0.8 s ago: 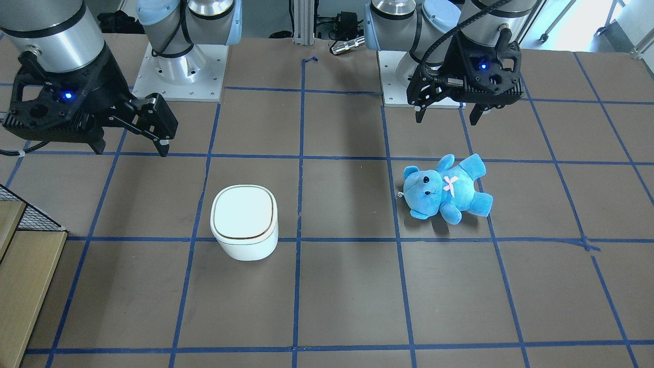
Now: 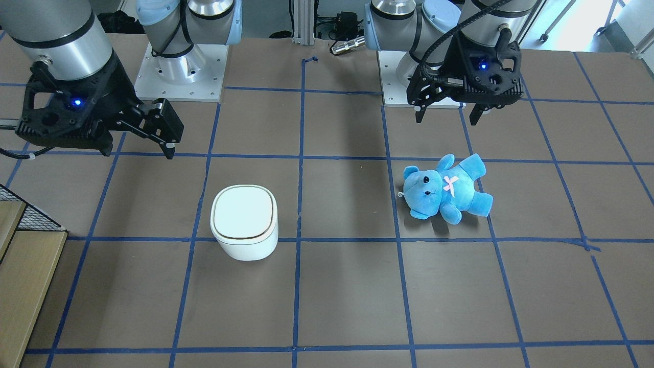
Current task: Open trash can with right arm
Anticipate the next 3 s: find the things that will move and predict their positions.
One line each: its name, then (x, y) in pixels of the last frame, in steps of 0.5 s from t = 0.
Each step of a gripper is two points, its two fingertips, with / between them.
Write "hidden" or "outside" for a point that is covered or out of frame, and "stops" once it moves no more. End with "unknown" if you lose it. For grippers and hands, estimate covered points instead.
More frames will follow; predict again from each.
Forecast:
white trash can lid: (243, 211) (243, 211) (243, 211) (243, 211) (247, 207) (252, 203) (254, 200)
robot's right gripper: (170, 154)/(112, 150) (199, 168)/(172, 168) (215, 193)/(215, 193) (220, 204)/(220, 204) (221, 205)/(221, 205) (214, 177)/(180, 176) (170, 144)/(111, 143)

